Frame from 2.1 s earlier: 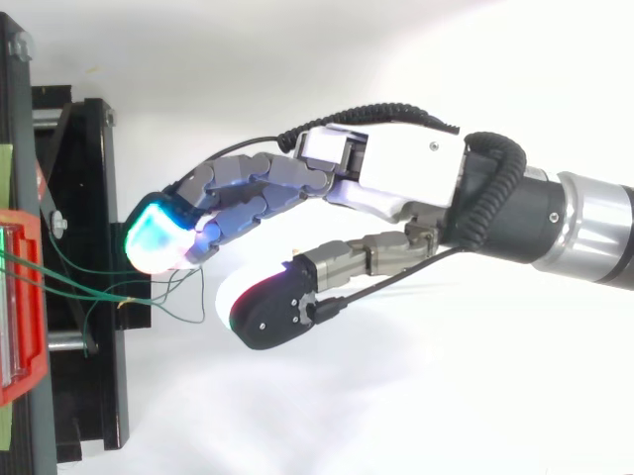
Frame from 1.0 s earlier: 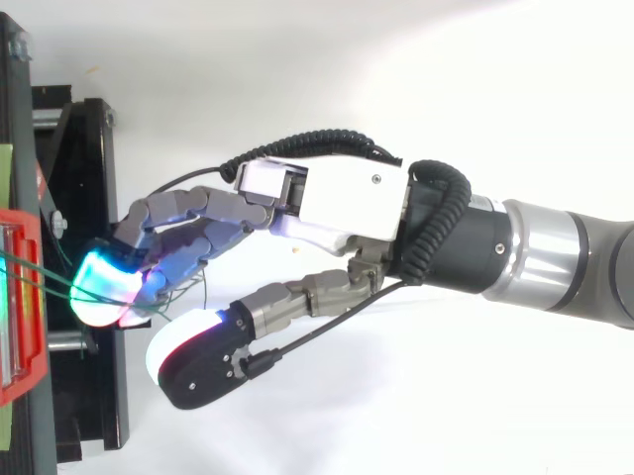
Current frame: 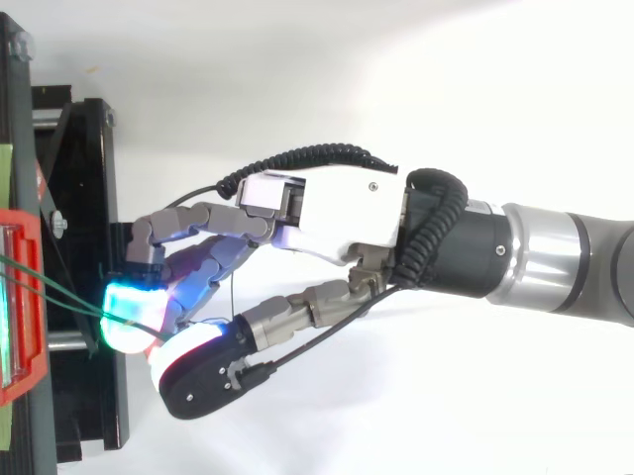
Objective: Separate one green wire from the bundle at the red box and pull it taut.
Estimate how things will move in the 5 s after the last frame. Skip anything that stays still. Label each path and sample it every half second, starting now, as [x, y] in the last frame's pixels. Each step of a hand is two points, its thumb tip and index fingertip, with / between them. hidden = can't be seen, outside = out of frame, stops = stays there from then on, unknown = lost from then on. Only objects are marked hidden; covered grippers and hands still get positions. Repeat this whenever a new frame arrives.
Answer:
green wire: [141, 325] [151, 323] [149, 311] [152, 288] [151, 260] [152, 258] [154, 272] [156, 285] [158, 284] stops
green wire: [133, 318] [149, 322] [149, 313] [152, 291] [150, 264] [150, 263] [151, 276] [151, 288] [154, 292] stops
green wire: [129, 322] [144, 326] [144, 317] [145, 295] [141, 271] [140, 270] [143, 281] [145, 293] [148, 296] stops
five-fingered robot hand: [155, 378]/[129, 349] [156, 381]/[142, 360] [149, 362]/[142, 351] [142, 340]/[145, 327] [118, 295]/[133, 296] [113, 289]/[130, 291] [130, 321]/[137, 302] [146, 353]/[145, 313] [135, 328]/[151, 316] [149, 333]/[161, 314] [151, 328]/[167, 313]

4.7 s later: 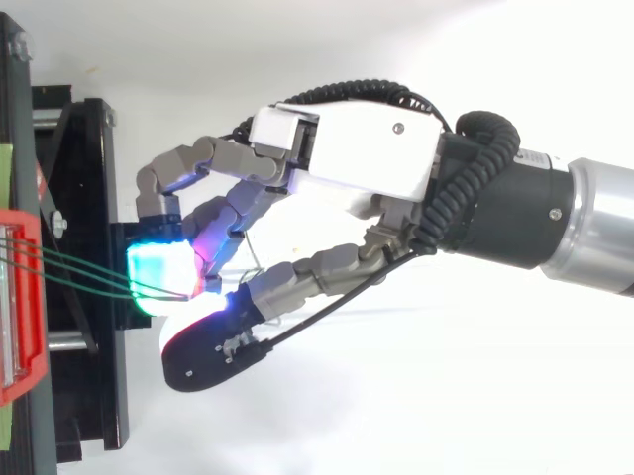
green wire: [162, 289] [163, 282] [166, 283] [170, 291] [171, 297] [174, 292] [179, 277] [181, 266] [183, 256] [185, 247] [186, 238]
green wire: [155, 296] [156, 294] [159, 294] [162, 301] [163, 306] [164, 300] [164, 288] [164, 285] [163, 281] [164, 281] [166, 277]
green wire: [149, 300] [150, 300] [154, 303] [156, 311] [157, 320] [158, 317] [158, 305] [158, 299] [157, 294] stops
five-fingered robot hand: [163, 346]/[166, 313] [143, 316]/[167, 313] [141, 312]/[172, 313] [148, 324]/[178, 316] [156, 335]/[180, 318] [155, 336]/[180, 317] [145, 321]/[180, 314] [144, 311]/[182, 309] [143, 301]/[184, 303] stops

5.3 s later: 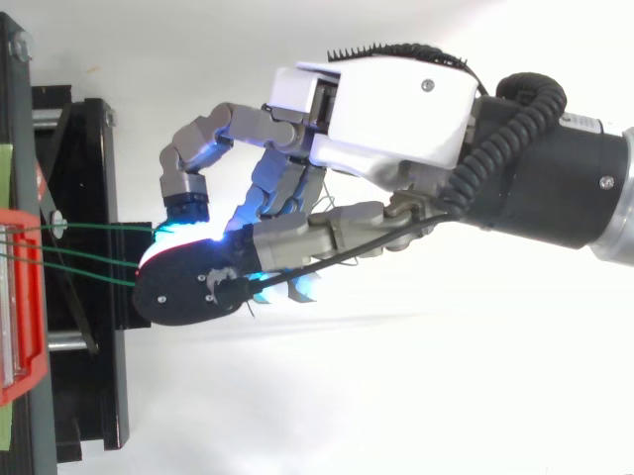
green wire: [186, 231] [185, 232] [181, 206] [179, 175] [178, 169] [177, 169] [176, 170] [177, 170] [178, 170] [179, 171] [184, 180]
green wire: [166, 266] [166, 295] [164, 271] [159, 237] [157, 229] [156, 227] [155, 226] [157, 226] [161, 226] [160, 227] [141, 235]
green wire: [157, 285] [160, 302] [159, 286] [153, 249] [147, 249] [142, 260] [137, 271] [134, 276] [132, 281] [128, 276] [123, 249]
five-fingered robot hand: [136, 277]/[191, 295] [162, 315]/[192, 292] [167, 302]/[191, 270] [149, 247]/[188, 236] [151, 221]/[193, 219] [160, 204]/[199, 208] [169, 188]/[206, 196] [163, 187]/[202, 195] [155, 189]/[197, 196] [149, 193]/[192, 197] [167, 204]/[205, 205]

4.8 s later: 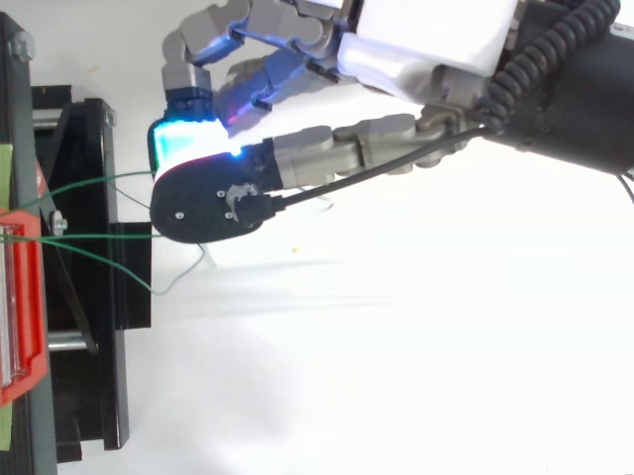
green wire: [179, 174] [190, 189] [194, 195] [193, 203] [195, 216] [197, 224] [206, 204] [208, 193] stops
green wire: [152, 233] [126, 238] [118, 214] [115, 210] [109, 206] [108, 205] [111, 209] stops
green wire: [124, 251] [121, 244] [118, 229] [117, 233] [111, 224] [108, 218] [109, 223] stops
five-fingered robot hand: [153, 198]/[190, 197] [188, 214]/[227, 217] [198, 211]/[234, 230] [217, 213]/[238, 245] [223, 232]/[238, 262] [226, 241]/[240, 269] [242, 215]/[256, 246] [253, 206]/[266, 235] [253, 214]/[266, 240] stops

